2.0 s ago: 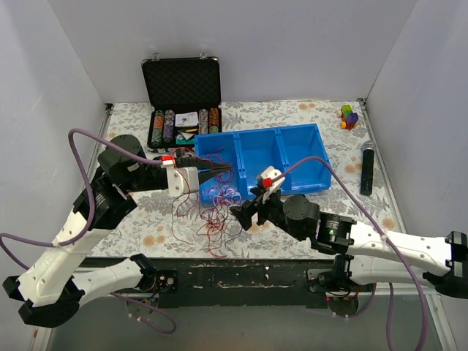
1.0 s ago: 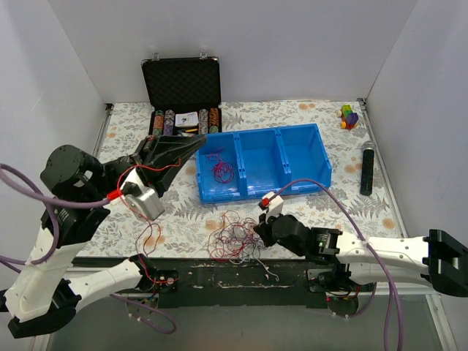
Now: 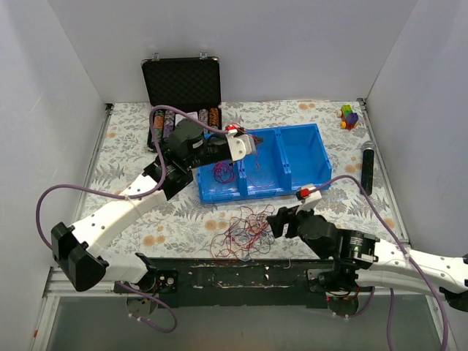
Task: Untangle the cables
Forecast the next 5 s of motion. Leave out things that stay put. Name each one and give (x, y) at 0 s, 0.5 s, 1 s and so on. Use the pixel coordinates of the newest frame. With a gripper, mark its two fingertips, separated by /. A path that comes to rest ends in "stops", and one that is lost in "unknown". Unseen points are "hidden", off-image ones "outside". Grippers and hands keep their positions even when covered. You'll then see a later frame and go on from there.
thin red cable: (252, 157) (233, 178) (230, 186) (232, 185) (234, 184) (234, 180) (230, 168) (225, 160) (220, 168) (216, 177) (210, 170)
robot's left gripper: (263, 139)/(263, 141) (245, 142)/(246, 144) (236, 149)/(236, 151) (231, 162)/(231, 163) (226, 170)/(226, 171) (224, 173)/(225, 175) (220, 191)/(220, 192) (233, 174)/(234, 176) (236, 148)/(237, 150) (238, 148)/(239, 150) (237, 144)/(238, 146)
robot's right gripper: (268, 217)/(286, 211) (265, 189)/(285, 180) (242, 196)/(258, 179) (253, 196)/(270, 180) (249, 208)/(263, 186) (238, 209)/(250, 190) (252, 176)/(252, 176) (237, 159)/(237, 159) (227, 172)/(227, 172) (220, 177)/(222, 173) (213, 175)/(217, 171)

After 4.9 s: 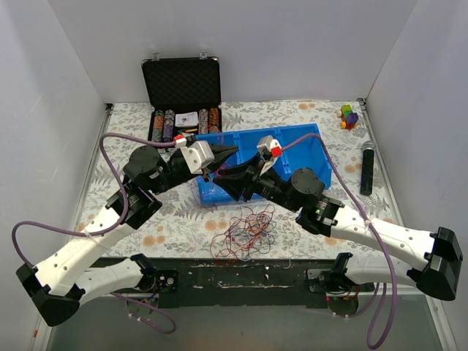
thin red cable: (210, 173) (209, 162) (219, 142) (211, 146) (211, 155) (215, 159) stops
robot's left gripper: (238, 147)/(239, 148) (237, 143)/(238, 145) (215, 143)/(228, 182) (174, 160)/(192, 199) (143, 146)/(172, 182) (145, 143)/(173, 179) (151, 140)/(178, 177) (168, 155)/(188, 192) (206, 180)/(214, 212) (199, 179)/(212, 209) (200, 174)/(217, 201)
robot's right gripper: (213, 178)/(218, 171) (211, 166)/(211, 166) (227, 151)/(227, 151) (212, 142)/(212, 142) (216, 154)/(216, 154) (225, 160)/(225, 160) (215, 164)/(226, 160) (230, 165)/(242, 160) (254, 210)/(263, 205) (250, 221)/(259, 214) (253, 221)/(253, 221)

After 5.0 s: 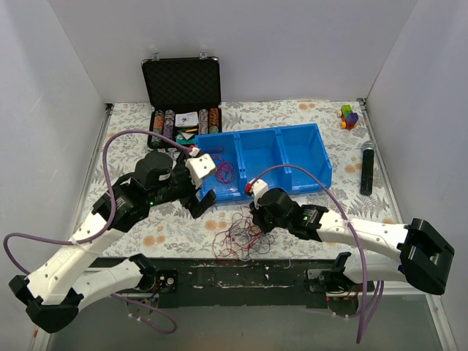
thin red cable: (239, 235) (238, 234) (231, 231) (230, 231) (224, 233) (222, 230) (210, 212) (196, 194) (183, 174) (170, 155) (173, 159)
thin red cable: (247, 233) (246, 233) (239, 230) (236, 230) (231, 234) (230, 235) (221, 224) (223, 225) (232, 230) (241, 234) (245, 236)
tangle of dark and white cables: (249, 235) (246, 235) (239, 234) (235, 235) (230, 239) (230, 239) (224, 229) (224, 228) (228, 231) (233, 234) (236, 235)
robot's left gripper: (200, 174)/(217, 201) (201, 179)/(214, 209) (210, 174)/(220, 207) (220, 183)/(224, 217) (234, 198)/(234, 221) (237, 198)/(237, 199) (226, 167)/(226, 169) (225, 158)/(225, 161) (217, 137)/(218, 140) (170, 81)/(172, 84) (167, 65)/(170, 67)
robot's right gripper: (253, 221)/(253, 221) (240, 205)/(240, 205) (228, 198)/(228, 198) (222, 201)/(222, 201) (220, 195)/(220, 195) (226, 194)/(232, 181) (239, 222)/(252, 207) (218, 219)/(233, 205) (223, 221)/(223, 221) (253, 232)/(253, 232) (259, 226)/(265, 224)

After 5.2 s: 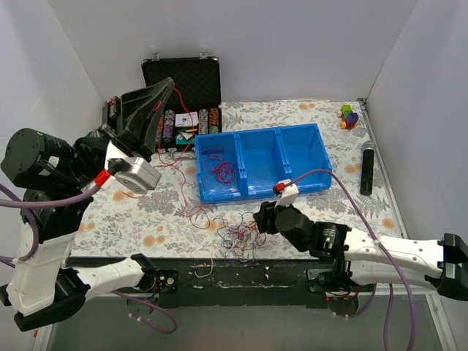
thin red cable: (178, 168) (191, 172) (200, 173) (208, 174) (210, 152) (210, 127) (216, 123) (220, 139) (220, 151) (219, 161) (219, 171)
robot's left gripper: (174, 79)/(176, 81) (203, 117)/(204, 119) (208, 121)/(209, 123) (218, 106)/(219, 107) (223, 105)/(224, 106) (209, 42)/(211, 44) (221, 39)/(222, 41) (229, 57)/(231, 59) (230, 109)/(231, 110) (224, 129)/(225, 130) (216, 146)/(217, 147)
robot's right gripper: (254, 214)/(267, 210) (250, 197)/(267, 188) (241, 196)/(257, 183) (242, 197)/(258, 184) (251, 194)/(268, 183) (256, 199)/(272, 188) (255, 201)/(271, 191) (259, 202)/(274, 192) stops

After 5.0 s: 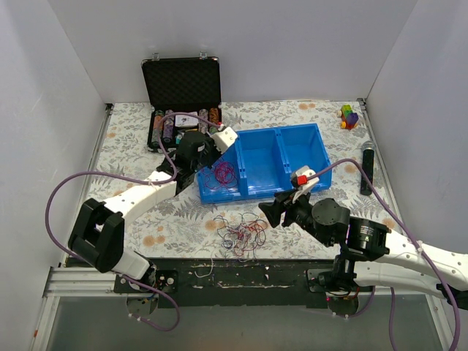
thin red cable: (246, 236) (246, 236) (246, 236) (246, 236) (246, 236) (246, 236) (246, 236) (245, 236) (242, 233) (238, 229) (227, 222)
robot's left gripper: (216, 146)/(217, 147) (231, 146)/(232, 147) (227, 132)/(243, 150) (216, 108)/(237, 125) (192, 146)/(210, 171) (187, 166)/(200, 190) (185, 171)/(194, 188) (187, 168)/(196, 186) (186, 165)/(196, 185) (194, 170)/(203, 194) (214, 181)/(215, 209)
robot's right gripper: (259, 204)/(274, 194) (260, 203)/(274, 194) (261, 205)/(275, 197) (258, 207)/(272, 198) (249, 230)/(262, 220) (241, 230)/(253, 220) (247, 220)/(248, 219) (248, 227)/(255, 220) (252, 231)/(252, 230) (232, 206)/(232, 206) (227, 205)/(227, 205)

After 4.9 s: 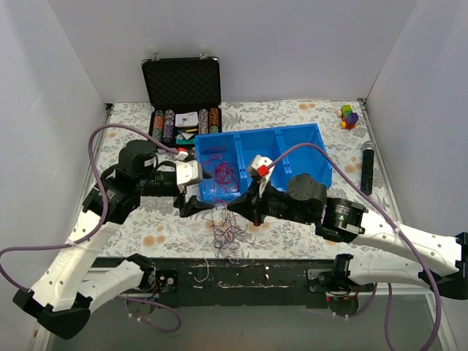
thin red cable: (228, 222) (222, 218) (218, 215) (218, 202) (216, 189) (211, 181) (196, 160) (187, 149) (169, 133) (159, 125) (172, 136)
tangle of dark and white cables: (229, 236) (226, 235) (224, 236) (222, 234) (222, 235) (221, 238) (213, 237) (205, 238) stops
robot's left gripper: (212, 178)/(214, 206) (222, 192)/(219, 221) (228, 201)/(227, 211) (229, 189)/(229, 191) (226, 163)/(226, 165) (224, 158)/(224, 160) (214, 116)/(214, 119) (197, 87)/(199, 90) (179, 37)/(182, 41) (152, 45)/(155, 47) (184, 59)/(187, 61)
robot's right gripper: (227, 206)/(227, 206) (222, 190)/(222, 190) (212, 177)/(212, 177) (218, 184)/(229, 165) (233, 219)/(247, 201) (214, 218)/(228, 200) (212, 227)/(226, 211) (217, 237)/(227, 226) (228, 239)/(237, 231) (230, 240)/(241, 229) (203, 232)/(214, 217)

